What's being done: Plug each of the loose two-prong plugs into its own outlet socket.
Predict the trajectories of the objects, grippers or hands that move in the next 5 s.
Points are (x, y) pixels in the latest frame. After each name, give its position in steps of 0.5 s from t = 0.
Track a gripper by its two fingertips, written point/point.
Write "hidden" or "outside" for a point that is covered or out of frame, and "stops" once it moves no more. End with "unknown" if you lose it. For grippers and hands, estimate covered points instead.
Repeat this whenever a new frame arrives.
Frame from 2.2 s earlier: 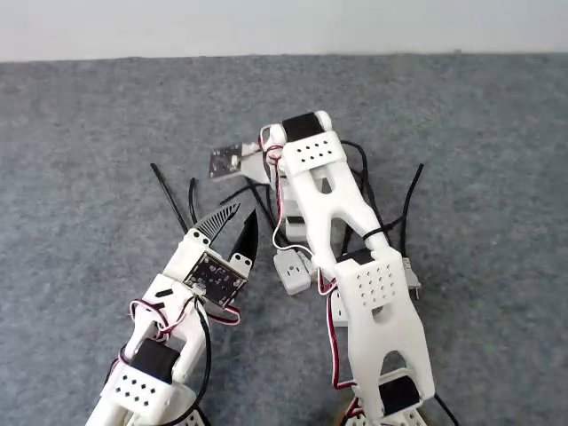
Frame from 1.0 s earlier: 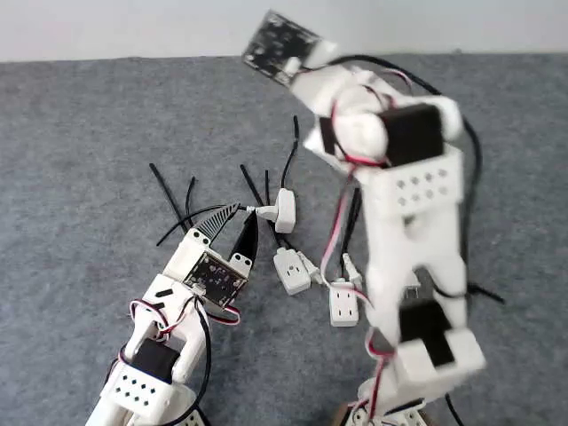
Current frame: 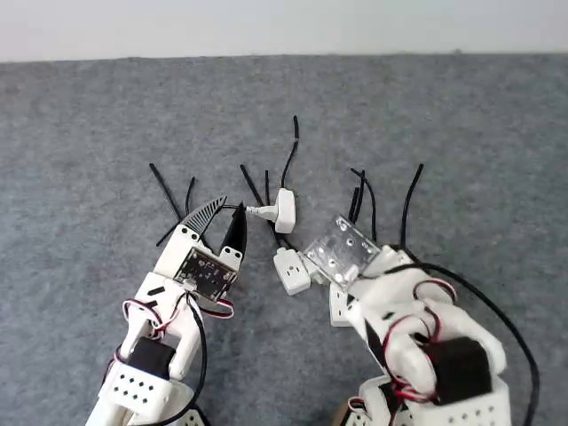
white outlet socket with thin black cord: (285, 210) (285, 210) (285, 210) hidden hidden hidden (281, 219) (281, 220) (280, 220) (280, 222) (275, 225)
white plug with thin black cord: (262, 212) (262, 212) (262, 212) (262, 212) (260, 216) (259, 220) (257, 224) (257, 223) (257, 223) (257, 223) (252, 218)
left gripper: (226, 196)/(242, 201) (243, 193)/(261, 200) (258, 203)/(277, 211) (268, 200)/(290, 209) (266, 200)/(290, 209) (262, 201)/(288, 210) (259, 203)/(287, 211) (263, 208)/(290, 215) (266, 213)/(293, 218) (269, 215)/(291, 220) (269, 215)/(288, 223)

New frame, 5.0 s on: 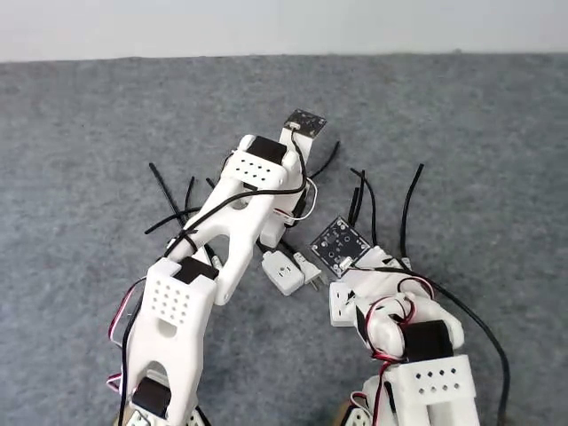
white outlet socket with thin black cord: (275, 225) (277, 209) hidden hidden hidden hidden hidden hidden hidden hidden hidden
white plug with thin black cord: (252, 218) (253, 198) hidden hidden hidden hidden hidden hidden hidden hidden hidden
left gripper: (269, 215)/(288, 223) (270, 198)/(290, 208) (185, 174)/(208, 178) (101, 149)/(125, 149) outside outside outside outside outside (153, 195)/(196, 200) (153, 222)/(197, 226)

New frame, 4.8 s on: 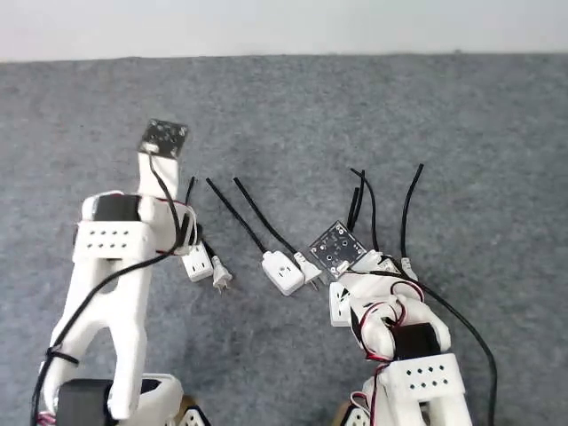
white outlet socket with thick black cord: (281, 272) (281, 272) (281, 272) (281, 272) (281, 271) (279, 269) (276, 265) (267, 269) stops
left gripper: (155, 222)/(200, 226) (149, 221)/(193, 224) (137, 224)/(181, 225) (137, 227)/(181, 228) (137, 227)/(181, 228) (137, 228)/(182, 229) (139, 228)/(184, 230) (138, 228)/(183, 230) (148, 221)/(194, 221) stops
right gripper: (342, 296)/(364, 272) (332, 299)/(353, 275) (324, 301)/(343, 276) (304, 290)/(324, 267) (287, 285)/(308, 265) (291, 275)/(312, 255) (288, 273)/(311, 255) (286, 274)/(310, 256) (285, 273)/(309, 255) (289, 268)/(307, 255) (290, 267)/(305, 255)

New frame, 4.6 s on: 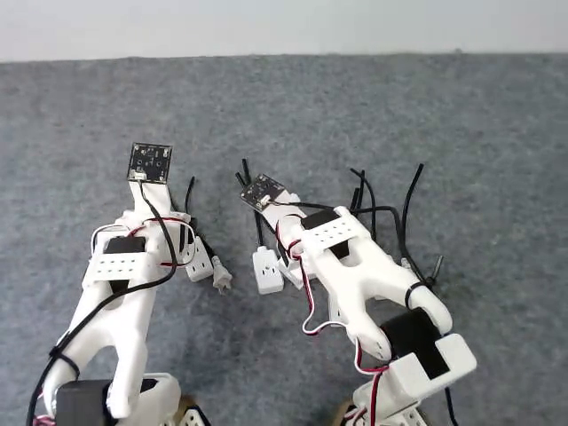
white plug with thick black cord: (298, 265) (298, 265) (298, 265) (308, 235) (312, 184) (301, 181) (286, 191) (277, 207) (262, 231) hidden (283, 250)
left gripper: (148, 221)/(194, 221) (148, 221)/(194, 221) (148, 221)/(194, 221) (148, 202)/(193, 205) (175, 199)/(217, 208) (201, 202)/(241, 223) (225, 207)/(262, 240) (243, 236)/(283, 273) (249, 248)/(290, 287) (244, 242)/(286, 278) (226, 221)/(267, 250)
right gripper: (290, 267)/(306, 255) (290, 267)/(305, 256) (290, 267)/(304, 256) (298, 237)/(313, 225) (302, 189)/(319, 177) (290, 188)/(307, 173) (275, 200)/(291, 182) (267, 215)/(283, 197) (255, 248)/(271, 224) (261, 276)/(284, 235) (276, 256)/(301, 224)

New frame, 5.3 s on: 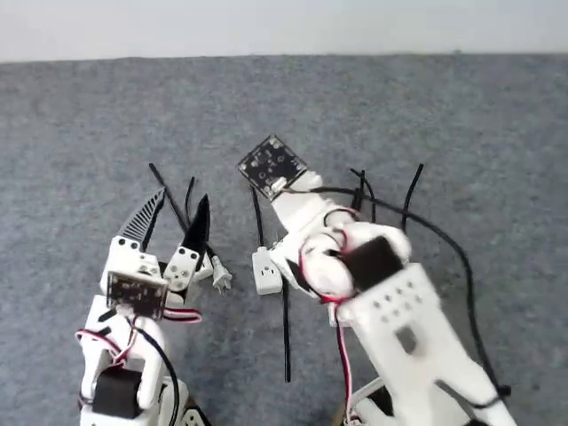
white outlet socket with thick black cord: (266, 269) (264, 269) (258, 269) (253, 271) stops
left gripper: (165, 187)/(207, 193) (137, 193)/(176, 193) (138, 193)/(177, 193) (141, 192)/(179, 192) (149, 198)/(186, 200) stops
right gripper: (278, 244)/(305, 222) (272, 265)/(298, 246) (269, 268)/(296, 249) (264, 270)/(291, 251) (275, 262)/(300, 246) (269, 257)/(294, 242) (264, 252)/(288, 238) (260, 253)/(285, 238) (268, 248)/(288, 237) stops

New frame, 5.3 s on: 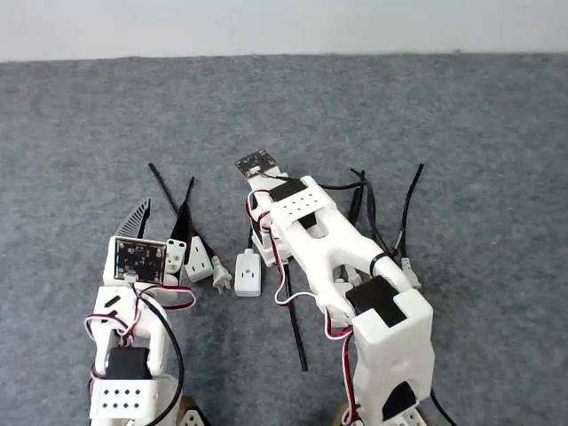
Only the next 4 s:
white plug with thick black cord: (279, 241) (282, 221) (286, 201) (270, 204) hidden hidden hidden hidden hidden
left gripper: (149, 198)/(186, 200) (163, 199)/(198, 204) (177, 200)/(211, 208) (202, 206)/(236, 218) (227, 208)/(261, 225) (236, 225)/(270, 249) (233, 233)/(268, 257) (217, 221)/(254, 243) (221, 222)/(257, 248)
right gripper: (271, 247)/(286, 238) (274, 227)/(290, 217) (278, 208)/(294, 196) (270, 224)/(286, 208) (285, 250)/(301, 233) (277, 254)/(293, 237) (276, 256)/(292, 239) (269, 265)/(285, 247) (257, 275)/(272, 257)

